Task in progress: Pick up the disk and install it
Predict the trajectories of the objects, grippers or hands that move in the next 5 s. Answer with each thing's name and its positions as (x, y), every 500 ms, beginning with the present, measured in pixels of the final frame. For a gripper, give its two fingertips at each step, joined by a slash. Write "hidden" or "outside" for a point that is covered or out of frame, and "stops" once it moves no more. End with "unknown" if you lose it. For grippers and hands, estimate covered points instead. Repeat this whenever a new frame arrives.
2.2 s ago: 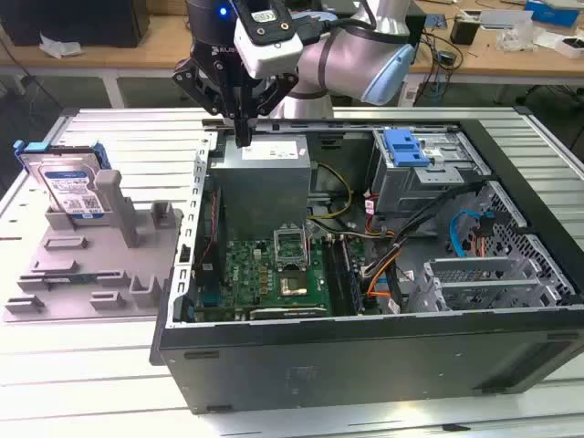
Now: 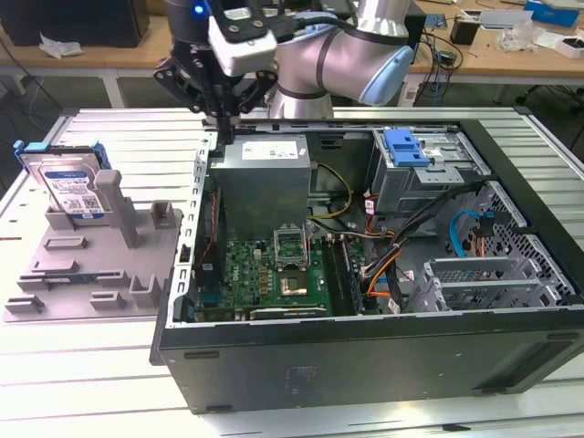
gripper: (230, 142)/(230, 142) (203, 136)/(202, 136) (173, 130)/(172, 130) (153, 125)/(153, 125) (137, 121)/(136, 121) (118, 117)/(117, 117) (104, 113)/(103, 113) (92, 111)/(92, 111) (77, 107)/(76, 107) (53, 105)/(53, 105) (36, 105)/(36, 105)

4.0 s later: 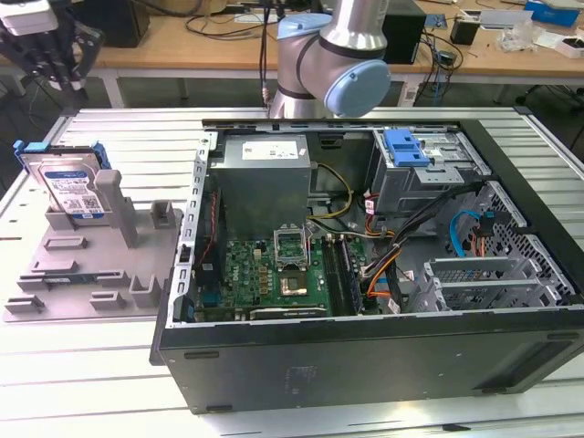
gripper: (77, 107)/(76, 107) (53, 105)/(53, 105) (36, 105)/(36, 105) (36, 105)/(36, 105) (36, 105)/(36, 105) (39, 106)/(34, 106) (48, 106)/(24, 105) (52, 105)/(19, 104) stops

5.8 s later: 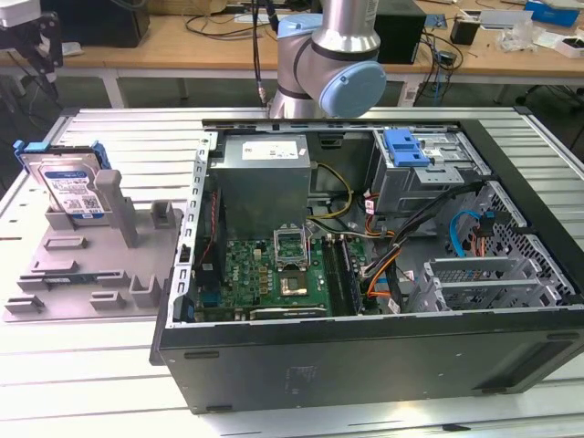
gripper: (51, 101)/(14, 109) (50, 100)/(14, 110) (49, 100)/(14, 111) (47, 99)/(14, 112) (46, 99)/(14, 113) (44, 99)/(14, 114) (41, 99)/(15, 115) (39, 99)/(16, 116) (38, 99)/(17, 117) stops

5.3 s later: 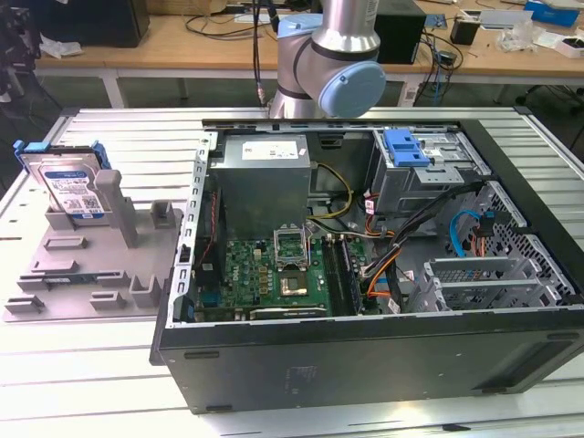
gripper: (33, 102)/(17, 119) (31, 105)/(14, 121) (33, 106)/(16, 123) (37, 107)/(20, 124) (37, 107)/(20, 124) (37, 108)/(20, 125) (38, 110)/(21, 127) (39, 113)/(22, 130) (40, 116)/(23, 133) (40, 118)/(23, 136) (40, 121)/(24, 138)

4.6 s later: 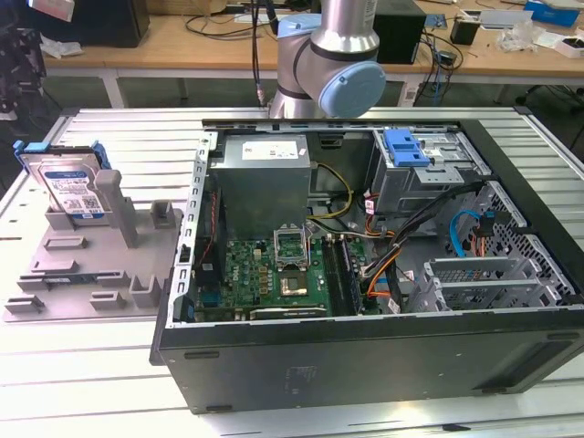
gripper: (40, 119)/(23, 136) (40, 121)/(24, 138) (40, 123)/(25, 141) (41, 126)/(27, 144) (41, 128)/(28, 145) (42, 131)/(29, 148) (42, 133)/(30, 151) (44, 136)/(31, 154) (45, 139)/(33, 157) stops

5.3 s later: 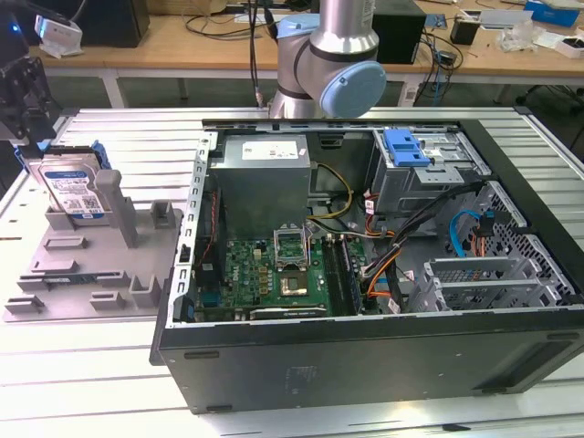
gripper: (47, 142)/(34, 160) (47, 144)/(35, 162) (49, 146)/(37, 164) (50, 149)/(38, 167) (50, 154)/(41, 169) (52, 157)/(42, 172) (52, 159)/(43, 173) stops

